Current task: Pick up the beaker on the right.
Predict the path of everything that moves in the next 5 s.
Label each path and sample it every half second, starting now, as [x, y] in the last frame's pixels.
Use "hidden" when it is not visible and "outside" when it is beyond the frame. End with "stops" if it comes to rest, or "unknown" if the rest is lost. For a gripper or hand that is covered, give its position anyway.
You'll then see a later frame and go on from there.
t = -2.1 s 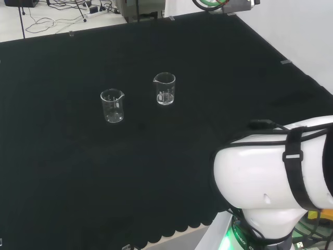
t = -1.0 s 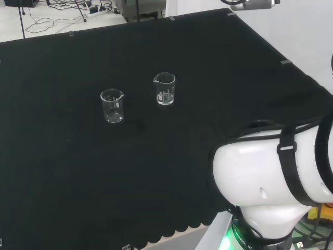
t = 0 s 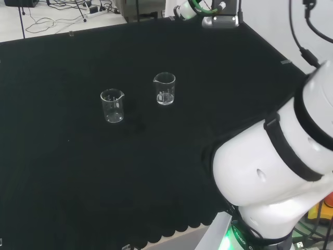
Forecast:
robot's hand: [184, 1] [186, 19] [187, 21] [187, 43] [182, 51] [178, 58] [175, 63] [175, 68] [172, 73] [169, 76] [167, 80]

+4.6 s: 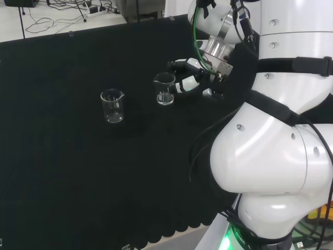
glass beaker with clear liquid: [165, 89] [165, 89] [165, 89] [165, 89] [165, 89] [165, 89] [165, 89] [165, 89] [165, 89] [165, 85] [164, 77]
robot's hand: [169, 77] [167, 80] [166, 80] [165, 80] [163, 82] [161, 82] [159, 82] [159, 84] [160, 86] [158, 83] [158, 73]

